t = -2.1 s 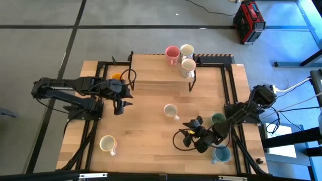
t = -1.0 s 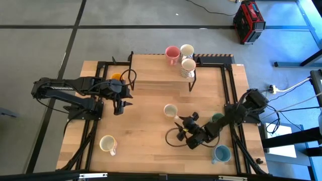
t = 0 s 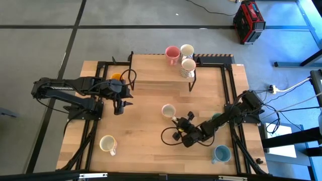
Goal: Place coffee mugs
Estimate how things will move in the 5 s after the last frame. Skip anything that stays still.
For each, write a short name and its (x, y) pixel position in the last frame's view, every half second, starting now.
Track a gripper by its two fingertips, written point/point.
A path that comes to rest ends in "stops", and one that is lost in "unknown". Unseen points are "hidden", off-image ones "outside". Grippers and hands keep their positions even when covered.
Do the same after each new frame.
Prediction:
cream patterned mug: (169, 112) (164, 104) (165, 81) (169, 71) (172, 68) stops
robot's left gripper: (133, 98)/(133, 104) (133, 98)/(133, 103) (128, 92)/(128, 98) (127, 89)/(127, 95) (127, 89)/(127, 95) (127, 89)/(127, 95) (127, 89)/(127, 94) (127, 89)/(127, 95) (127, 90)/(127, 96) (127, 101)/(126, 106) (127, 96)/(129, 100)
robot's right gripper: (172, 120)/(173, 119) (167, 113)/(167, 112) (166, 91)/(167, 91) (168, 80)/(170, 80) (171, 77)/(173, 77) (172, 76)/(173, 76) (170, 77)/(174, 76) (169, 80)/(175, 78) (170, 90)/(176, 87) (172, 107)/(177, 102) (184, 120)/(186, 114)

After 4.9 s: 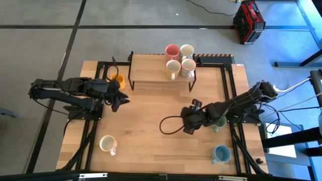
yellow mug: (118, 81) (118, 81) (118, 81) (118, 81) (118, 81) (118, 81) (118, 82) (115, 84) (115, 91) (124, 100) (130, 104)
robot's left gripper: (128, 97)/(130, 101) (118, 94)/(121, 96) (113, 85)/(116, 90) (110, 76)/(114, 78) (111, 75)/(115, 77) (113, 76)/(116, 79) (114, 78)/(114, 78) (111, 80)/(111, 80) (111, 87)/(111, 87) (119, 97)/(119, 97) (131, 107)/(132, 107)
robot's right gripper: (184, 119)/(186, 113) (185, 118)/(187, 112) (185, 107)/(188, 102) (187, 109)/(190, 104) (187, 109)/(190, 104) (187, 109)/(190, 104) stops

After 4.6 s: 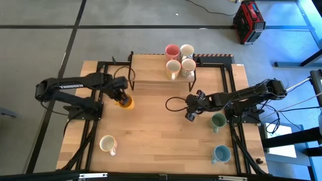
yellow mug: (126, 102) (131, 105) (137, 109) (142, 112) (142, 112) (142, 112) (142, 112) (142, 112) (143, 113) (145, 111) (149, 104)
robot's left gripper: (121, 98)/(122, 98) (133, 108)/(134, 108) (138, 108)/(139, 108) (137, 108)/(140, 110) (133, 103)/(134, 106) (129, 112)/(129, 116) (130, 115)/(130, 118) (132, 112)/(132, 115) (136, 114)/(136, 118) (139, 114)/(139, 116) (142, 112)/(142, 113)

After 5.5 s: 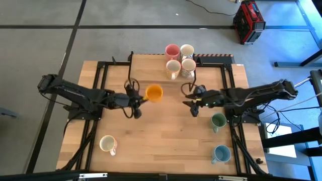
yellow mug: (153, 94) (148, 62) (154, 55) (157, 54) stops
robot's left gripper: (147, 98)/(148, 100) (145, 69)/(146, 70) (152, 62)/(153, 63) (155, 61)/(156, 61) (156, 61)/(157, 62) (156, 61)/(158, 62) (155, 63)/(158, 64) (155, 61)/(158, 63) (160, 73)/(162, 76) (156, 99)/(157, 102) (141, 104)/(141, 108)
robot's right gripper: (183, 102)/(185, 97) (186, 99)/(188, 94) (188, 99)/(191, 94) (190, 100)/(192, 95) (190, 100)/(193, 95) (190, 100)/(193, 95) (190, 101)/(193, 96) (190, 101)/(193, 96) (190, 101)/(192, 96) (189, 108)/(191, 103) (191, 121)/(193, 118)

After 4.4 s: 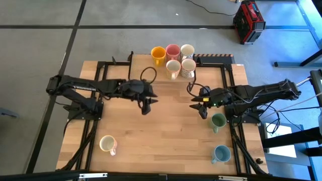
green mug: (218, 122) (218, 122) (218, 122) (218, 122) (217, 121) (215, 120) (204, 118) (185, 117) (178, 118) (176, 118) (175, 119)
robot's left gripper: (157, 97)/(158, 100) (143, 104)/(143, 108) (140, 104)/(140, 108) (140, 102)/(140, 106) stops
robot's right gripper: (190, 106)/(191, 101) (188, 117)/(190, 112) (210, 136)/(215, 134) (214, 131)/(219, 130) (213, 130)/(219, 129) (213, 128)/(214, 128) (207, 126)/(208, 126) (188, 124)/(188, 124) (182, 125)/(183, 124) (182, 126)/(182, 124) (181, 126)/(185, 121)

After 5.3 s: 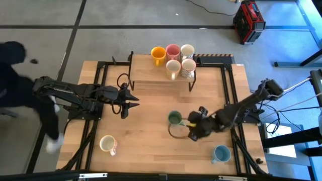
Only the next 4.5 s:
green mug: (175, 119) (175, 119) (174, 119) (174, 119) (176, 111) (171, 100) (163, 90) (158, 83) (158, 75) (159, 74)
robot's left gripper: (139, 100)/(139, 104) (139, 100)/(139, 104) (139, 100)/(139, 104) (139, 100)/(139, 104) (136, 96)/(136, 100) (132, 90)/(133, 93) (130, 88)/(131, 92) stops
robot's right gripper: (186, 126)/(189, 120) (183, 128)/(186, 123) (179, 125)/(181, 122) (179, 124)/(179, 123) (180, 117)/(181, 117) (175, 108)/(175, 107) (167, 99)/(167, 98) (160, 91)/(161, 91) (161, 83)/(162, 83) (160, 81)/(161, 81)

